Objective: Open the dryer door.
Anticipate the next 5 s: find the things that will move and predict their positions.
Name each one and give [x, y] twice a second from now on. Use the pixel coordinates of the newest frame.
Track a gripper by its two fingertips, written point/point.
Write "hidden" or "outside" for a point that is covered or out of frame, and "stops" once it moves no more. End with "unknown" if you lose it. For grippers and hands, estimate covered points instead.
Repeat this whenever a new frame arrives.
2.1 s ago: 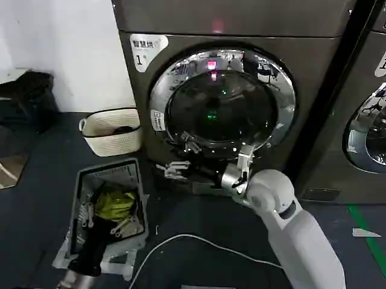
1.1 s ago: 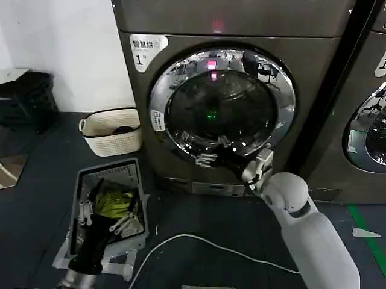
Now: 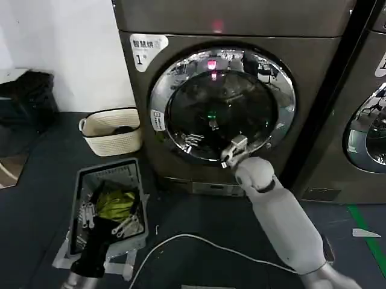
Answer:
round dryer door: [222, 106] [222, 106] [222, 106] [222, 106] [222, 106] [222, 106] [222, 106] [220, 112] [219, 120] [226, 130] [235, 141]
left gripper: [104, 181]/[138, 190] [105, 181]/[139, 191] [105, 182]/[138, 192] [105, 183]/[137, 193] [103, 184]/[136, 194] [101, 184]/[134, 194] [99, 184]/[133, 194] [87, 177]/[122, 186] [72, 170]/[108, 177] [81, 160]/[115, 168] [96, 149]/[127, 160]
right gripper: [174, 128]/[201, 111] [168, 126]/[194, 111] [162, 127]/[187, 113] [155, 128]/[179, 115] [150, 129]/[174, 115] [147, 131]/[169, 117] [144, 134]/[165, 118] [145, 150]/[164, 130] [147, 169]/[165, 146] [169, 188]/[183, 160] [195, 207]/[206, 174]

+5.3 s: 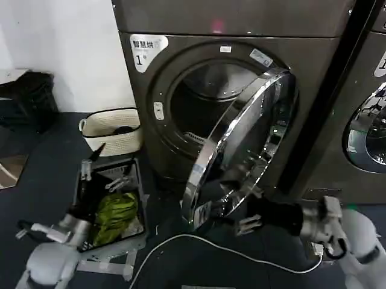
round dryer door: [240, 147] [243, 150] [246, 153] [275, 169] [315, 179] [341, 176] [357, 170] [360, 166] stops
left gripper: [106, 143]/[134, 155] [145, 144]/[170, 163] [184, 149]/[203, 174] [222, 152]/[241, 179] [264, 157]/[279, 191] [304, 158]/[318, 192] [329, 158]/[342, 192] [322, 165]/[328, 198] [293, 173]/[294, 203] [230, 174]/[223, 193] [168, 162]/[157, 175]
right gripper: [210, 218]/[220, 182] [290, 213]/[295, 179] outside outside outside outside outside outside outside outside outside

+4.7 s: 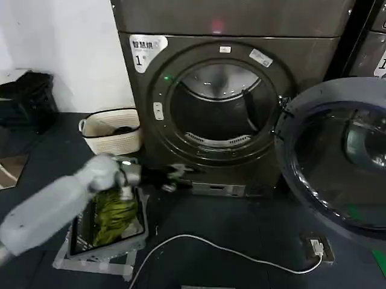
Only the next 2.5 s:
left gripper: [204, 171]/[193, 186] [144, 155]/[133, 168] [108, 162]/[95, 174] [95, 167]/[80, 178] [98, 170]/[82, 182] [105, 173]/[89, 184]

